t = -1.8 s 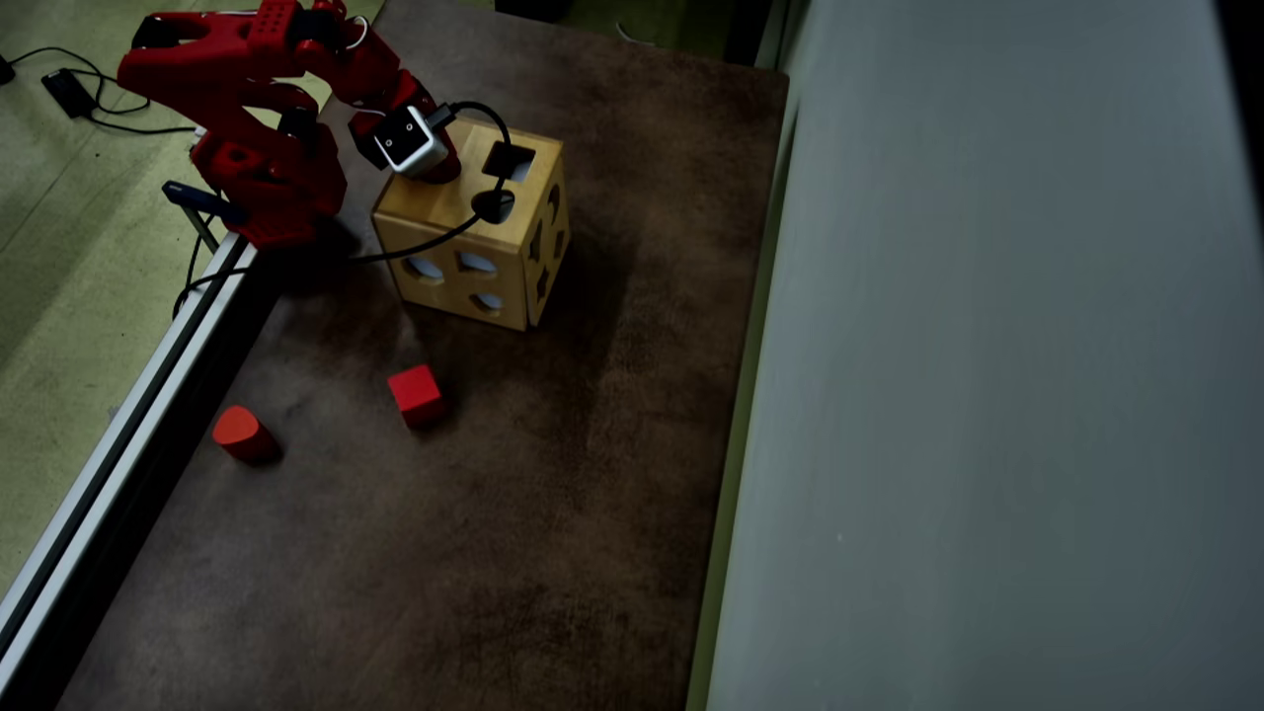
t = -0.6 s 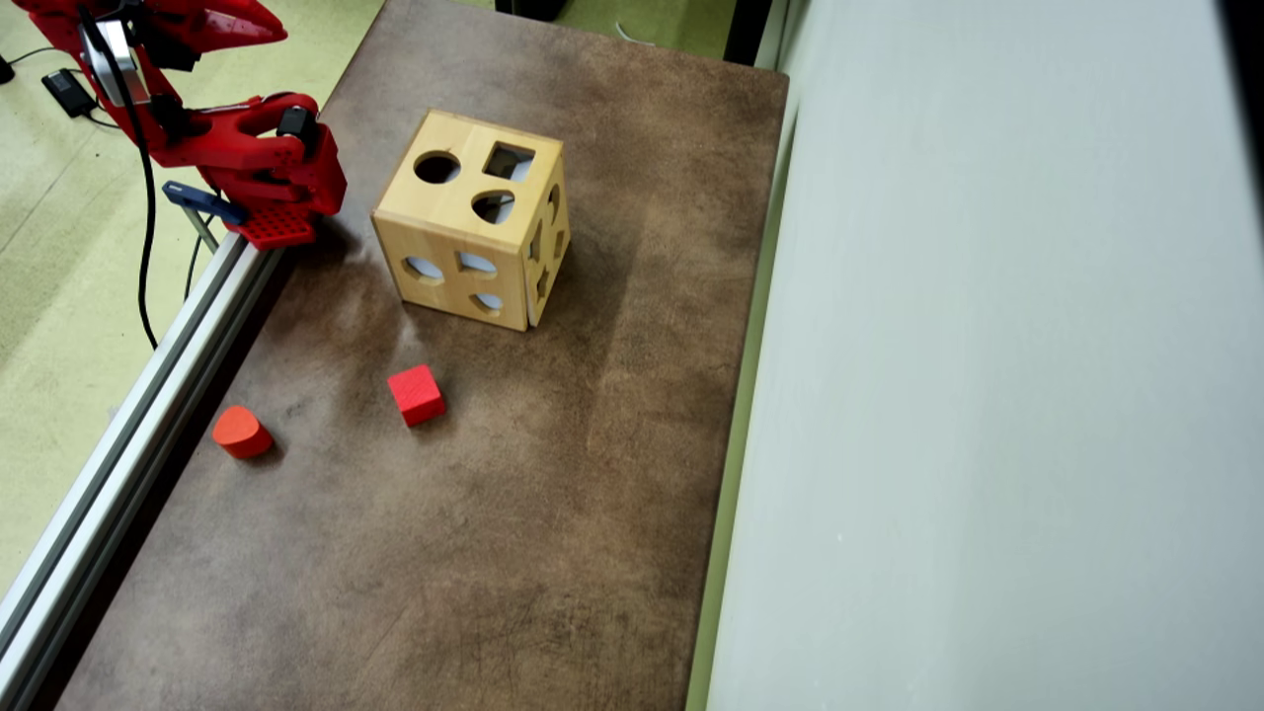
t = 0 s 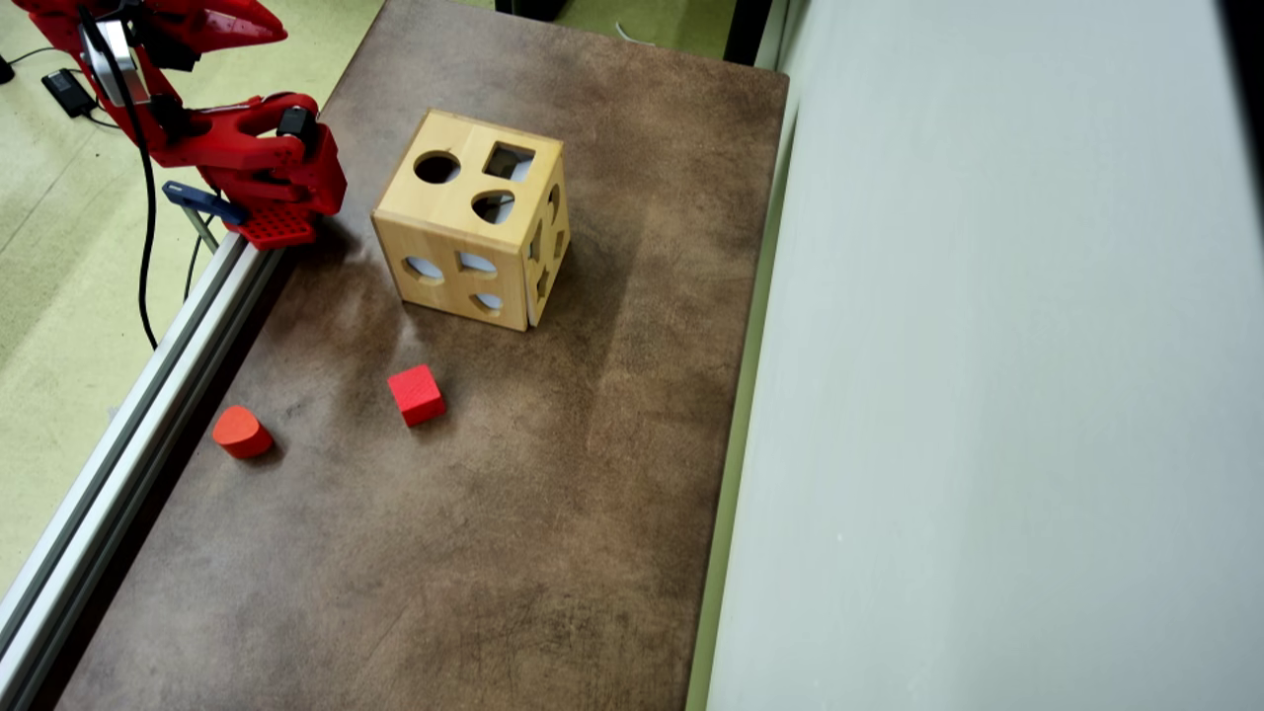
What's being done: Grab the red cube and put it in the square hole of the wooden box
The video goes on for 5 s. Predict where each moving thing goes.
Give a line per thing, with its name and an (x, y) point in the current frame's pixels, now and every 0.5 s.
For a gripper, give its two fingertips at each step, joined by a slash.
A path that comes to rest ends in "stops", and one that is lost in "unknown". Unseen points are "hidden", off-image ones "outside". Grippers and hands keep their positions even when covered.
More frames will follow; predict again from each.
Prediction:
gripper: (307, 29)/(306, 30) (307, 29)/(306, 30) (388, 57)/(388, 58) (400, 114)/(399, 114) (377, 244)/(377, 244) (409, 321)/(409, 321) (413, 349)/(413, 350) (410, 369)/(411, 371) (388, 382)/(388, 425) stops

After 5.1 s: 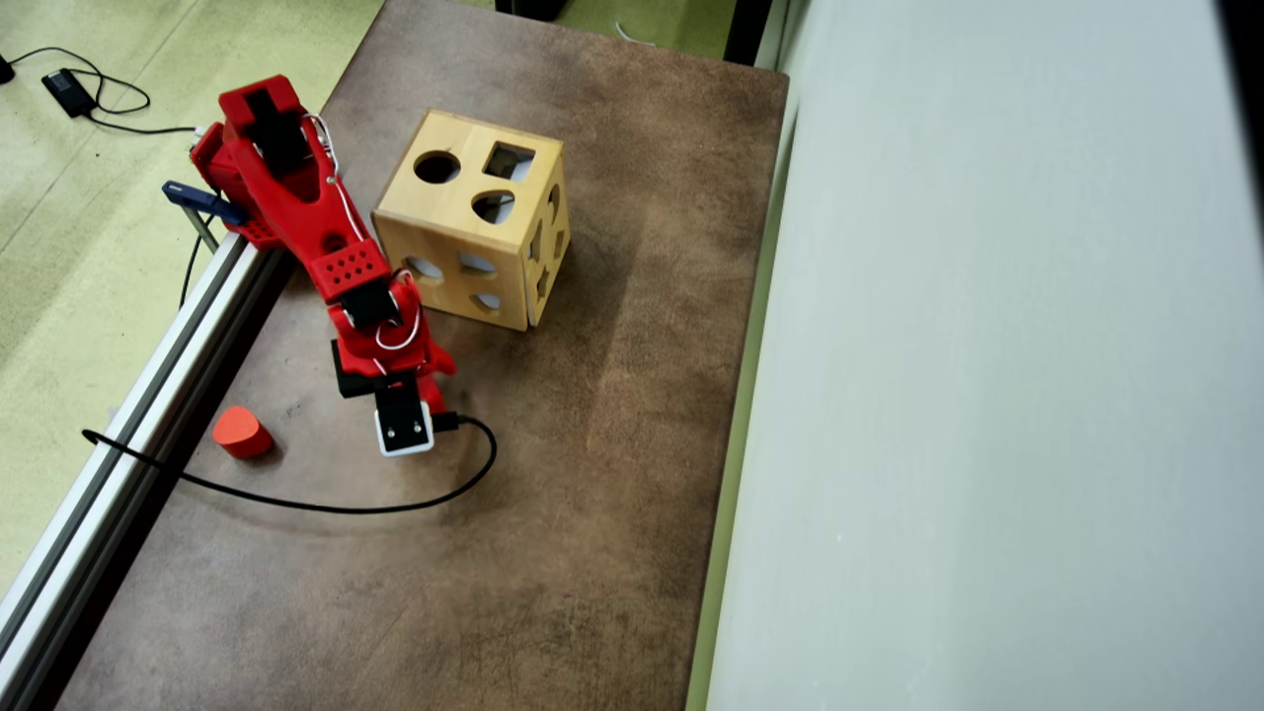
red cube: (417, 395) (417, 395) (417, 395) (417, 395) (415, 395) (386, 329) (419, 218) (474, 141) (494, 149) (507, 155) (508, 154)
gripper: (397, 375)/(400, 419) (399, 373)/(403, 417) (403, 380)/(406, 424) (402, 389)/(405, 432) (403, 389)/(404, 415) (386, 346)/(385, 373) (424, 220)/(408, 241) (469, 119)/(460, 142) (479, 149)/(469, 171) (499, 154)/(487, 175) (500, 144)/(488, 165)

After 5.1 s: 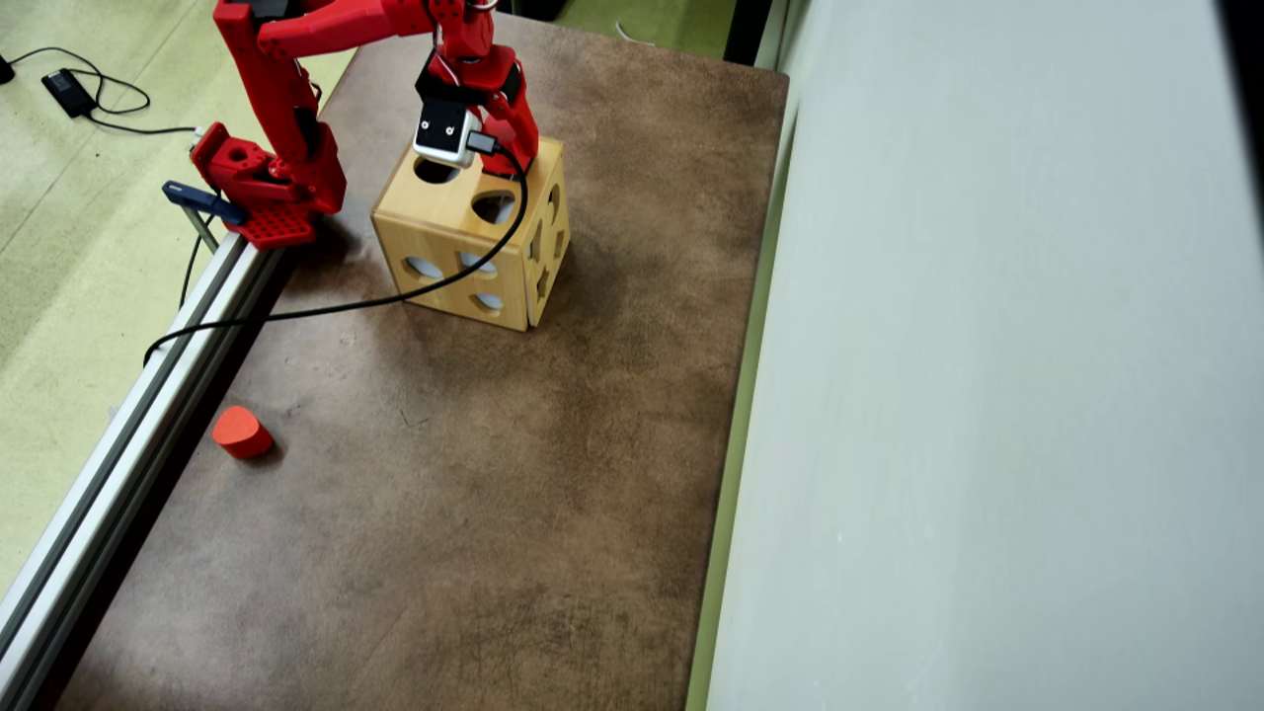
gripper: (500, 144)/(488, 165) (499, 130)/(486, 151) (499, 137)/(487, 158) (495, 141)/(482, 161) (495, 141)/(482, 161) (495, 139)/(478, 165) (448, 46)/(434, 80) outside/(296, 37) (294, 34)/(274, 70) (319, 70)/(318, 70) (318, 70)/(317, 70)

